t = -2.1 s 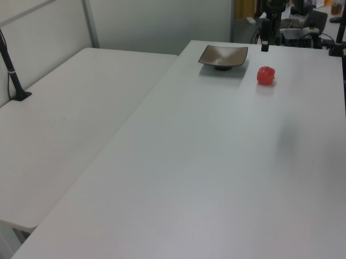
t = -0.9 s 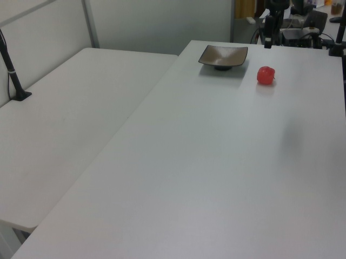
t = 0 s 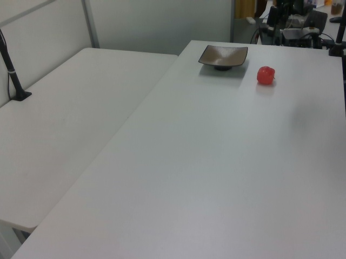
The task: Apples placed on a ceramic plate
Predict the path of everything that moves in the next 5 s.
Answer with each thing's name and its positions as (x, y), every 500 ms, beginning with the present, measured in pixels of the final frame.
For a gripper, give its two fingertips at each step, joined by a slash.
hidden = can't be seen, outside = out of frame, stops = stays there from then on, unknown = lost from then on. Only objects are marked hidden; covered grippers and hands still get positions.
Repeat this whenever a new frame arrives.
red apple: (265, 76) (265, 76) (265, 76) (265, 76) (265, 76) (265, 76) (265, 76) (265, 76) (265, 72) (264, 62) (263, 47)
gripper: (281, 30)/(271, 37) (282, 34)/(272, 42) (274, 43)/(263, 52) (269, 51)/(265, 61) (267, 50)/(265, 64) (271, 50)/(265, 62) (273, 56)/(267, 68) (269, 63)/(263, 75) (266, 69)/(262, 77) (265, 58)/(259, 65) (266, 41)/(259, 48)

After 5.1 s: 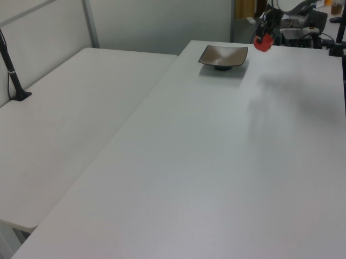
red apple: (263, 43) (259, 36) (248, 34) (236, 42) (229, 52) (223, 55) (222, 56) (222, 56) (224, 57) stops
gripper: (267, 37)/(259, 42) (264, 30)/(256, 34) (252, 26)/(242, 28) (241, 38)/(230, 39) (242, 42)/(226, 44) (242, 37)/(227, 40) (258, 41)/(244, 48) (275, 48)/(266, 57) (274, 50)/(268, 59) (276, 42)/(270, 50) (272, 50)/(266, 58)

